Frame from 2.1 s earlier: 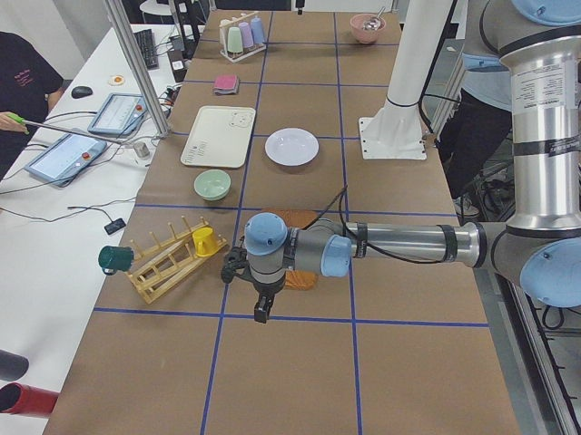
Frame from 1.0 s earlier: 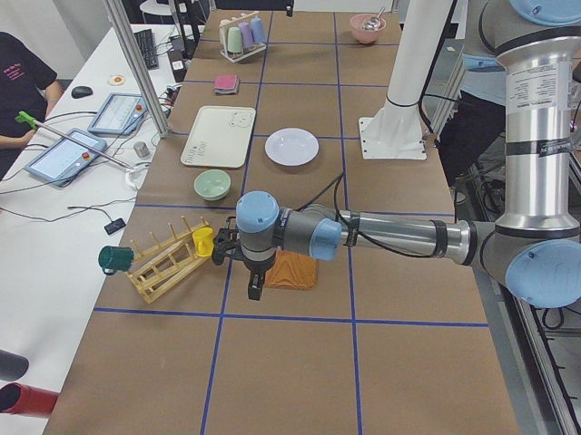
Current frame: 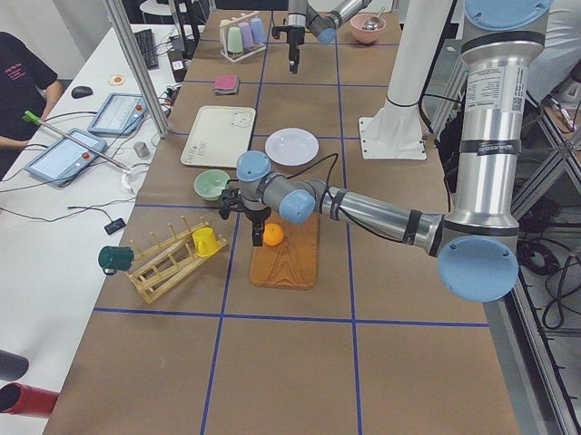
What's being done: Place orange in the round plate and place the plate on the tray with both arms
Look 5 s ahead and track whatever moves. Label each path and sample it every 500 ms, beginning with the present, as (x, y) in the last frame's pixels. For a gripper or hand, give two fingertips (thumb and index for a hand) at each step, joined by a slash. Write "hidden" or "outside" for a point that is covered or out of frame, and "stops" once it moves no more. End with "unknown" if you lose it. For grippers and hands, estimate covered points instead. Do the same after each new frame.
orange: (272, 235) (272, 235) (272, 234) (271, 228) (270, 223) (276, 196) (284, 166) (290, 143) (293, 148) (295, 151) (289, 151)
left gripper (near arm): (257, 246)/(259, 239) (263, 242)/(265, 235) (268, 239)/(270, 230) (268, 236)/(270, 226) (269, 233)/(270, 222) (277, 206)/(276, 196) (287, 175)/(283, 166) (294, 151)/(289, 143) (292, 152)/(288, 145) (290, 153)/(287, 147) (285, 155)/(284, 148)
right gripper (far arm): (292, 73)/(295, 72) (297, 82)/(300, 80) (302, 89)/(304, 87) (302, 90)/(305, 88) (302, 91)/(305, 90) (299, 99)/(301, 97) (295, 109)/(297, 106) (292, 118)/(294, 115) (294, 126)/(296, 122) (296, 132)/(297, 129) (295, 132)/(296, 128)

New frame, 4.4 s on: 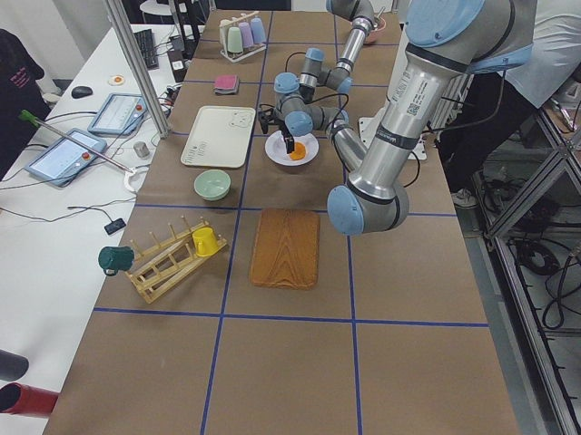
orange: (296, 151) (289, 151) (283, 151) (272, 148) (251, 140) (235, 136) (219, 134) stops
round white plate: (291, 147) (290, 148) (289, 149) (281, 146) (260, 137) (244, 134) (228, 133) stops
left gripper (near arm): (290, 153)/(288, 147) (286, 155)/(284, 148) (282, 156)/(281, 149) (275, 162)/(275, 155) (262, 177)/(265, 171) (250, 191)/(253, 186) (238, 205)/(242, 200) (235, 208)/(240, 203) (233, 214)/(238, 209) (227, 232)/(233, 226) (221, 249)/(228, 244)
right gripper (far arm): (296, 132)/(297, 129) (295, 132)/(296, 128) (295, 132)/(295, 128) (288, 130)/(289, 125) (271, 122)/(270, 118) (258, 121)/(256, 117) (245, 121)/(243, 117) (242, 121)/(240, 116) (241, 105)/(239, 101) (247, 86)/(247, 83) (253, 66)/(256, 64)

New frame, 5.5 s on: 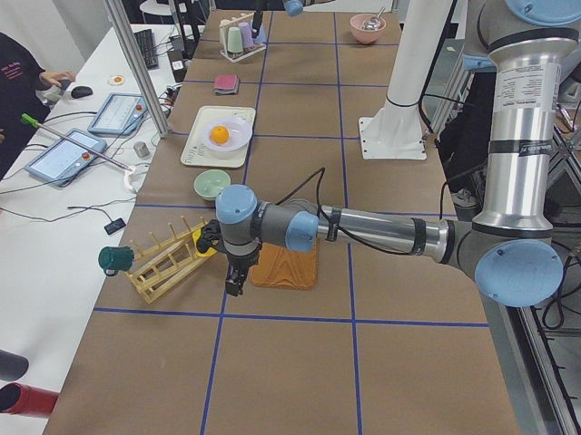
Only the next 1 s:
left gripper (near arm): (231, 295)/(239, 291) (237, 302)/(244, 297) (243, 309)/(248, 304)
right gripper (far arm): (254, 38)/(257, 36) (268, 28)/(271, 27) (281, 18)/(285, 18)
human hand on the left: (3, 131)/(3, 139) (17, 125)/(19, 134) (32, 118)/(35, 129)
human hand on the right: (62, 86)/(75, 79) (78, 83)/(93, 72) (93, 80)/(111, 66)

